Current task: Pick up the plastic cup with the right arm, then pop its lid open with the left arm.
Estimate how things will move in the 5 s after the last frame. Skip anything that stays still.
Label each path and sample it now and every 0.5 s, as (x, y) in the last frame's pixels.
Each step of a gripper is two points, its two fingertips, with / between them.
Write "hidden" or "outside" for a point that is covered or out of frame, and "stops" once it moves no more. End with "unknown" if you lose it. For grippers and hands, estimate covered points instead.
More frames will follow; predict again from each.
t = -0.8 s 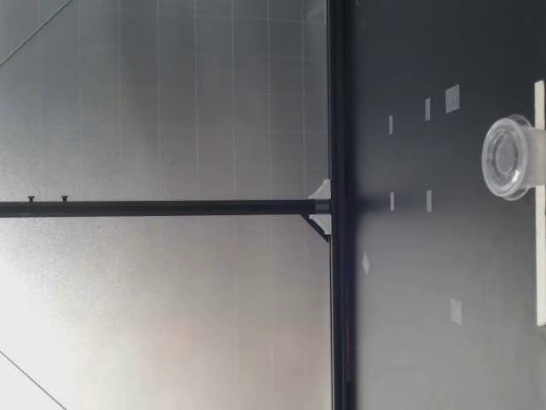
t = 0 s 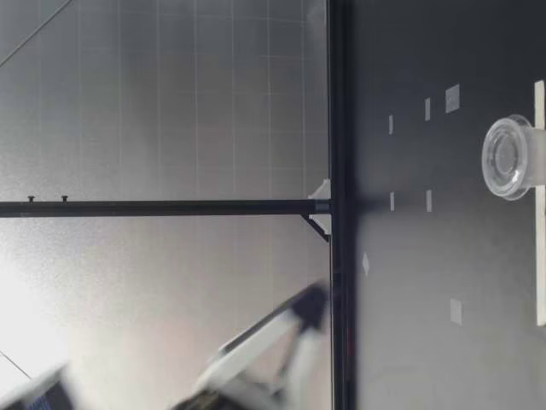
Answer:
clear plastic cup with hinged lid: (514, 158) (514, 158) (514, 158) (514, 158) (514, 159) (518, 155) (525, 149) (528, 142) (431, 139) (230, 146) (222, 147)
left gripper: (323, 284)/(320, 282) (385, 236)/(381, 232) (447, 187)/(442, 182) (481, 176)/(474, 171) (500, 176)/(493, 172) (515, 179)/(507, 175) (523, 180)/(516, 175) (498, 181)/(491, 177) (394, 205)/(393, 203) (239, 226)/(273, 225) (203, 204)/(311, 201)
right gripper: outside outside (544, 128)/(522, 137) (544, 147)/(526, 148) (544, 155)/(528, 153) (544, 153)/(530, 156) (544, 147)/(534, 156) (544, 134)/(541, 145) (457, 132)/(453, 143) (270, 157)/(263, 168) (263, 158)/(257, 169)

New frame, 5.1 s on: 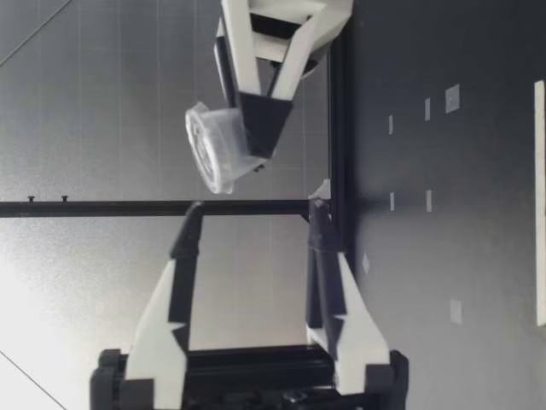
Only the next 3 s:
clear plastic cup with hinged lid: (223, 147) (274, 172) (365, 136) (312, 115) (254, 111) stops
left gripper: (198, 203)/(318, 200) (188, 192)/(304, 191) (159, 190)/(271, 184) (178, 217)/(241, 211) (208, 235)/(230, 231) (222, 234)/(230, 230) (234, 233)/(230, 229)
right gripper: (264, 158)/(258, 169) (322, 182)/(313, 190) (420, 161)/(404, 169) (358, 155)/(351, 163) (291, 157)/(291, 165) stops

